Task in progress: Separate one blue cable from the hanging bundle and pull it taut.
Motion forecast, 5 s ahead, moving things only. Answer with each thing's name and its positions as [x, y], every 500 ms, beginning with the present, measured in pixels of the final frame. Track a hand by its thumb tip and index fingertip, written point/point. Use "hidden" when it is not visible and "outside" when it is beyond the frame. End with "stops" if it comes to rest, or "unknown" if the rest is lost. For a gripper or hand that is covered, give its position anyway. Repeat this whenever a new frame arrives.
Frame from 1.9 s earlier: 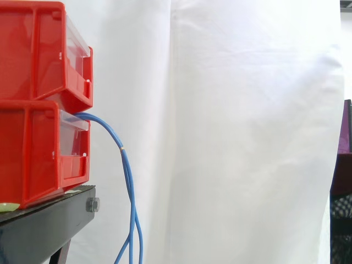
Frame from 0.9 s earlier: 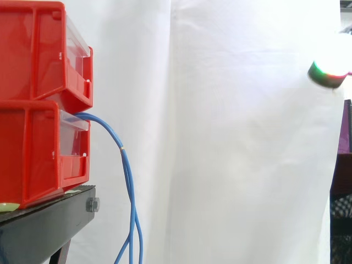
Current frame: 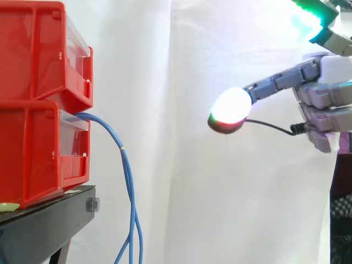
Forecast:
blue cable with yellow tie: [128, 172] [128, 172] [128, 172] [128, 172] [128, 172] [128, 172] [132, 170] [139, 168] [146, 166] [153, 163] [160, 160]
plain blue cable: [130, 171] [130, 171] [130, 171] [130, 171] [130, 171] [130, 171] [132, 169] [139, 166] [146, 163] [153, 160] [159, 157]
plain blue cable: [127, 174] [127, 174] [127, 174] [127, 174] [127, 174] [127, 174] [132, 172] [139, 170] [146, 167] [154, 164] [161, 162]
five-fingered robot hand: [287, 18]/[219, 112] [239, 45]/[173, 134] [218, 80]/[155, 167] [205, 103]/[141, 185] [193, 107]/[128, 188] [178, 116]/[109, 206] [173, 113]/[100, 214] [173, 104]/[102, 210] [177, 93]/[107, 198] [181, 82]/[113, 183] [184, 70]/[118, 169]

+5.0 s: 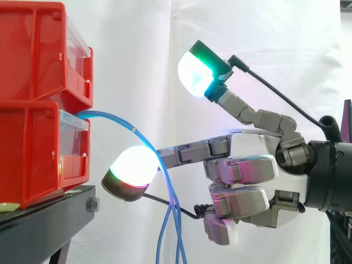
blue cable with yellow tie: [160, 160] [163, 148] [166, 148] [168, 148] [170, 148] [172, 149] [173, 149] [173, 150] [174, 149] [173, 151] [172, 152]
plain blue cable: [159, 157] [163, 149] [165, 149] [167, 149] [168, 149] stops
plain blue cable: [161, 162] [164, 152] [166, 152] [168, 151] [169, 151] [169, 151] stops
five-fingered robot hand: [184, 70]/[118, 169] [169, 67]/[114, 140] [147, 96]/[118, 139] [158, 78]/[123, 142] [154, 100]/[129, 147] [150, 122]/[134, 152] [150, 121]/[136, 153] [150, 115]/[137, 153] [148, 118]/[137, 152] [154, 100]/[138, 156] [155, 100]/[139, 159]

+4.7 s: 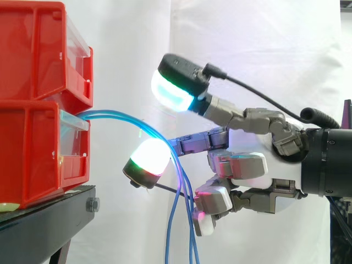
plain blue cable: [171, 150] [170, 151] [169, 153] [147, 161] [136, 167] stops
five-fingered robot hand: [157, 89]/[139, 158] [153, 108]/[139, 159] [148, 127]/[140, 160] [158, 102]/[143, 161] [159, 106]/[147, 164] [152, 137]/[151, 170] [153, 135]/[153, 173] [156, 121]/[153, 171] [155, 126]/[153, 169] [152, 142]/[153, 168] [150, 149]/[153, 166]

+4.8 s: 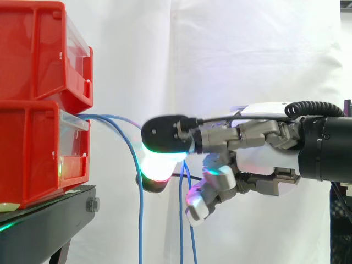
plain blue cable: [166, 155] [168, 153] [169, 151] [171, 149] [171, 149] [171, 148] [172, 147] [171, 150] [169, 151] [171, 149] [171, 152]
five-fingered robot hand: [150, 151]/[153, 167] [150, 147]/[153, 166] [150, 142]/[153, 165] [151, 136]/[153, 165] [152, 129]/[153, 163] [154, 121]/[152, 162] [152, 132]/[154, 164] [152, 142]/[154, 165] [153, 152]/[154, 165] [153, 142]/[154, 165] [152, 142]/[153, 167]

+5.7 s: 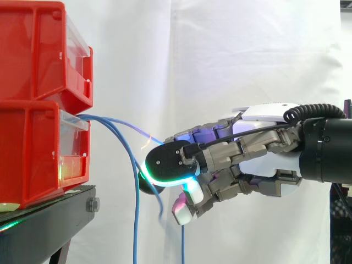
blue cable with yellow tie: [171, 151] [172, 151] [173, 150] [174, 149] [175, 149] [176, 148] [178, 147] [187, 142] [195, 138] [200, 135] [206, 133]
plain blue cable: [141, 169] [134, 172] stops
five-fingered robot hand: [150, 171]/[152, 168] [151, 167]/[152, 168] [152, 154]/[154, 167] [153, 140]/[155, 167] [156, 134]/[155, 166] [165, 108]/[156, 164] [157, 137]/[159, 165] [162, 134]/[169, 161] [167, 131]/[178, 158] [172, 133]/[184, 157] [178, 134]/[190, 155]

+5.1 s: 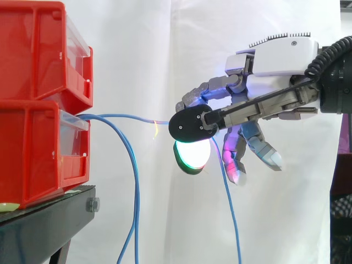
blue cable with yellow tie: [207, 132] [212, 131] [218, 131] [223, 130] [223, 131] [223, 129] [224, 132] [233, 140] [236, 143] [238, 144] [240, 145]
five-fingered robot hand: [179, 135]/[191, 155] [190, 139]/[198, 153] [200, 144]/[205, 151] [208, 148]/[210, 149] [209, 147]/[211, 149] [209, 143]/[210, 149] [210, 141]/[213, 153] [220, 145]/[226, 164] [225, 147]/[232, 170] [230, 143]/[238, 173] [236, 138]/[244, 176]

